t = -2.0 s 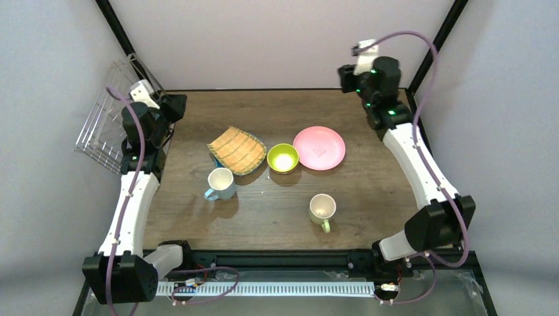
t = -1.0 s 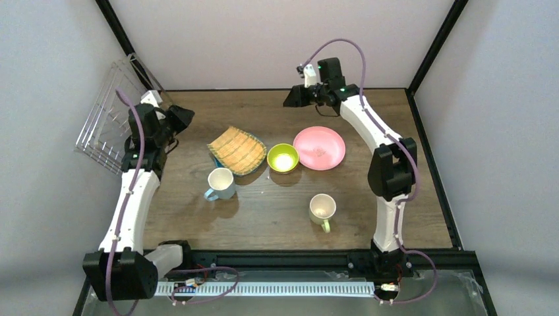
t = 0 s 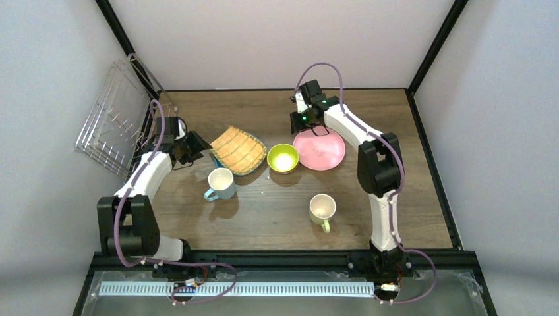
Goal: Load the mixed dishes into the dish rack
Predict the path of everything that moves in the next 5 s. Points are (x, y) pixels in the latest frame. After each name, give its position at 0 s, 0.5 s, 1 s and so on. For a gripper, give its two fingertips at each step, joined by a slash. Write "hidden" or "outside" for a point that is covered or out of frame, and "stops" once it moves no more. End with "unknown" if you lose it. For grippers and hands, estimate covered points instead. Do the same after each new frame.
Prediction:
pink plate: (319, 148) (319, 148) (327, 144) (337, 139) (366, 136) (371, 137) stops
left gripper: (211, 145)/(204, 156) (213, 146)/(205, 157) (214, 148)/(206, 158) (215, 149)/(207, 159) (216, 153)/(209, 162) (216, 155)/(209, 165) stops
right gripper: (292, 134)/(296, 133) (292, 137)/(297, 138) (299, 136)/(304, 137) (308, 134)/(313, 134) (337, 132)/(342, 132) (342, 134)/(347, 133) (326, 116)/(331, 116) (306, 125)/(311, 125) (296, 142)/(301, 141) (294, 150)/(298, 150) (291, 158)/(296, 158)

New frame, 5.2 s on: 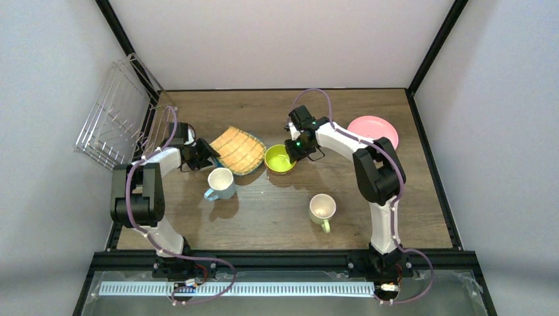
lime green bowl: (279, 159) (304, 145) (328, 131) (352, 125) (366, 129) (367, 134) stops
woven bamboo tray: (238, 150) (238, 150) (238, 150) (238, 150) (238, 150) (238, 150) (238, 150) (244, 149) (263, 144) (285, 139) (293, 138)
teal blue plate: (237, 155) (237, 155) (237, 155) (237, 155) (237, 155) (237, 155) (237, 155) (244, 153) (263, 149) (286, 143) (293, 142)
left gripper: (220, 155)/(212, 164) (220, 155)/(212, 164) (220, 155)/(212, 164) (221, 155)/(213, 164) (221, 155)/(213, 164) (222, 155)/(214, 164) (223, 155)/(215, 164) (229, 152)/(221, 162) (248, 145)/(240, 155) (271, 138)/(262, 147) (277, 134)/(268, 142)
right gripper: (290, 161)/(294, 161) (314, 147)/(319, 148) (339, 133)/(343, 134) (362, 128)/(367, 129) (376, 132)/(381, 134) (376, 134)/(381, 137) (376, 136)/(383, 139) (375, 132)/(385, 136) (373, 118)/(381, 121) (348, 112)/(356, 113) (309, 124)/(316, 123)

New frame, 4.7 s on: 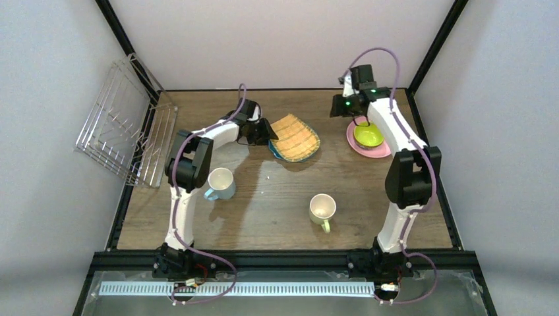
woven bamboo tray: (293, 138) (293, 138) (293, 138) (293, 138) (293, 138) (295, 137) (305, 130) (314, 124) (319, 120) stops
teal blue plate: (293, 142) (293, 142) (293, 142) (293, 142) (293, 142) (295, 141) (305, 135) (314, 128) (319, 125) stops
left gripper: (279, 137)/(270, 146) (276, 131)/(267, 139) (254, 119)/(245, 127) (234, 123)/(228, 130) (227, 135)/(220, 142) (223, 146)/(216, 153) (224, 150)/(217, 156) (225, 151)/(218, 157) (226, 153)/(219, 159) (227, 156)/(219, 161) (221, 156)/(215, 161)
right gripper: (330, 116)/(337, 116) (295, 128)/(301, 128) (274, 142)/(280, 142) (263, 159)/(269, 157) (262, 163)/(266, 161) (264, 162)/(268, 159) (274, 154)/(278, 151) (284, 147)/(288, 145) (288, 142)/(292, 140) (286, 139)/(291, 137) (271, 147)/(276, 145)

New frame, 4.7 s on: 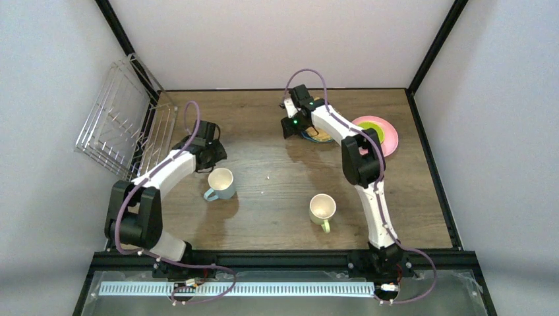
light blue mug: (221, 184) (221, 184) (221, 184) (221, 184) (221, 184) (222, 184) (226, 185) (235, 172) (269, 165) (317, 168) (347, 173)
left gripper: (227, 157)/(219, 162) (217, 155)/(212, 161) (207, 153)/(204, 159) (202, 153)/(200, 159) (200, 155)/(198, 161) (198, 155)/(196, 161) stops
right gripper: (285, 138)/(289, 136) (263, 153)/(268, 151) (240, 168)/(246, 167) (228, 175)/(234, 174) (223, 177)/(229, 175) (226, 182)/(231, 180) (229, 183)/(234, 180) (238, 170)/(242, 167) (273, 163)/(278, 162) (323, 167)/(328, 168) (355, 172)/(360, 175)

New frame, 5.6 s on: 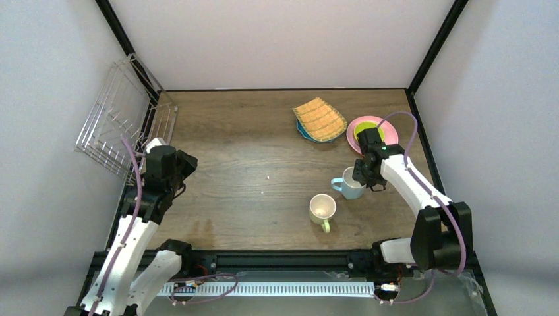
left gripper: (197, 160)/(196, 166) (197, 160)/(195, 166) (197, 161)/(195, 167) (198, 149)/(196, 155) (184, 172)/(180, 178) (183, 179)/(175, 183) (186, 179)/(174, 181) (178, 175)/(165, 177) (174, 169)/(162, 171) (176, 165)/(164, 168) (178, 163)/(165, 166)
right gripper: (360, 182)/(364, 184) (358, 180)/(365, 183) (356, 173)/(366, 176) (334, 104)/(338, 103) (300, 91)/(302, 89) (287, 91)/(288, 89) (279, 91)/(281, 88) (273, 91)/(275, 88) (269, 91)/(271, 88) stops

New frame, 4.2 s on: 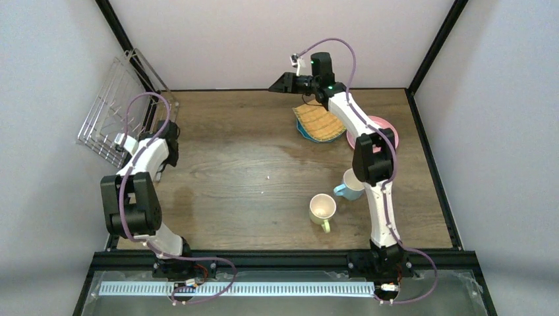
wire dish rack: (128, 117) (128, 115) (129, 113) (129, 111) (130, 109) stops
left gripper: (175, 166)/(162, 168) (177, 164)/(164, 167) (178, 162)/(166, 165) (182, 161)/(169, 165) (190, 165)/(178, 168) (193, 163)/(181, 166) (185, 155)/(173, 160) (179, 153)/(168, 157) (173, 152)/(162, 157) stops
right gripper: (268, 91)/(270, 88) (267, 91)/(268, 88) (265, 91)/(267, 89) (264, 92)/(265, 89) (263, 93)/(264, 91) (262, 94)/(264, 92) (261, 92)/(263, 89) (260, 93)/(262, 90) (259, 88)/(261, 86) (261, 95)/(263, 92) (263, 101)/(264, 98)

